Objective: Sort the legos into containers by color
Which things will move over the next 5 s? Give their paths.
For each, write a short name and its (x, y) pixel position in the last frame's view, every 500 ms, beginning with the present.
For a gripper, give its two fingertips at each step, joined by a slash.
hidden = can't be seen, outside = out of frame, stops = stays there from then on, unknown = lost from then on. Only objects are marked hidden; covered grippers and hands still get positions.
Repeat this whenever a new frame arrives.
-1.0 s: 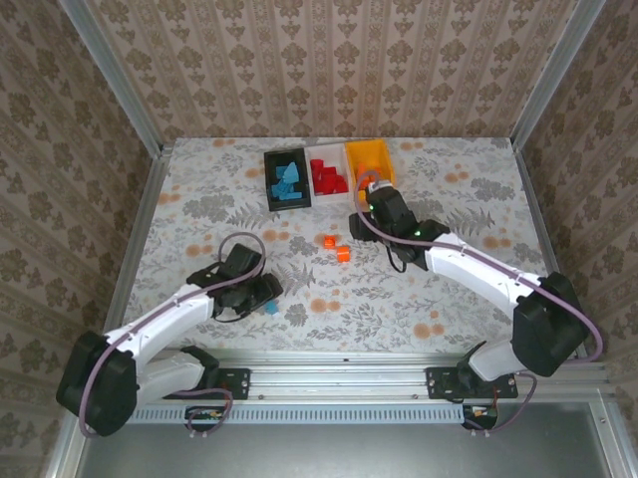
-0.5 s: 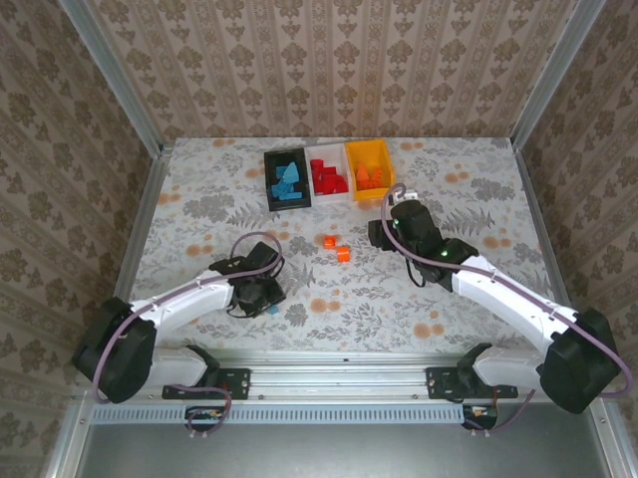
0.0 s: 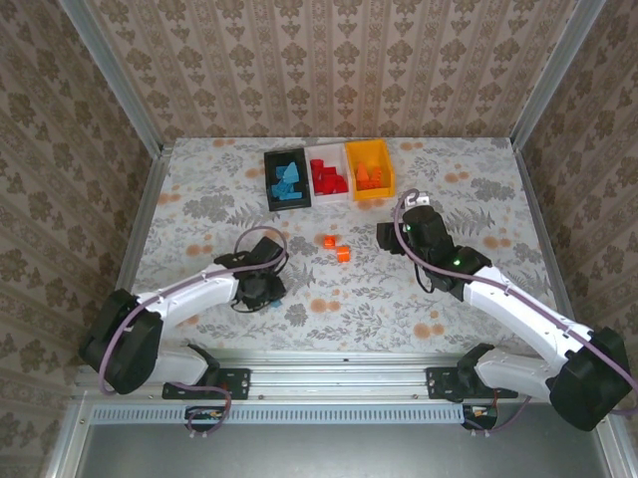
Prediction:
small blue lego brick: (275, 303) hidden (276, 176) (278, 175) stops
larger orange lego brick: (343, 254) (343, 254) (343, 254) hidden hidden hidden hidden hidden (367, 181) stops
robot's left gripper: (269, 299)/(275, 295) (274, 192)/(281, 190) (271, 167)/(277, 166) (260, 166)/(286, 165) (229, 242)/(263, 233) (225, 271)/(255, 258) (242, 284)/(267, 270) (248, 285)/(270, 270) (248, 280)/(270, 265) (246, 283)/(268, 267) (245, 286)/(267, 270)
robot's right gripper: (384, 225)/(408, 224) (390, 227)/(413, 227) (388, 231)/(411, 231) (371, 242)/(394, 240) (334, 259)/(357, 253) (340, 251)/(350, 249) (371, 180)/(382, 179) (363, 168)/(378, 166) (350, 179)/(373, 176) (320, 249)/(346, 245) (323, 240)/(333, 239)

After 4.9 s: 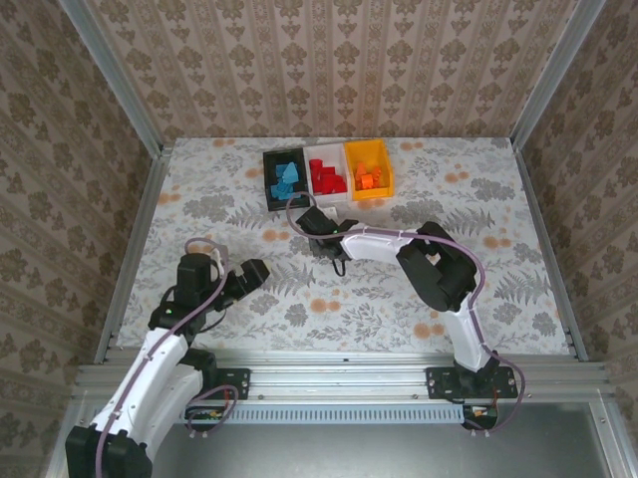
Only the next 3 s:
robot's left gripper: (245, 285)/(266, 269) (248, 287)/(270, 270) (258, 278)/(280, 262) (252, 259)/(277, 245) (205, 232)/(243, 227) (192, 242)/(227, 241) (189, 223)/(224, 222)
robot's right gripper: (322, 243)/(334, 241) (345, 208)/(354, 207) (365, 159)/(374, 159) (363, 165)/(384, 165) (381, 202)/(422, 196) (434, 231)/(472, 230) (427, 220)/(461, 220)

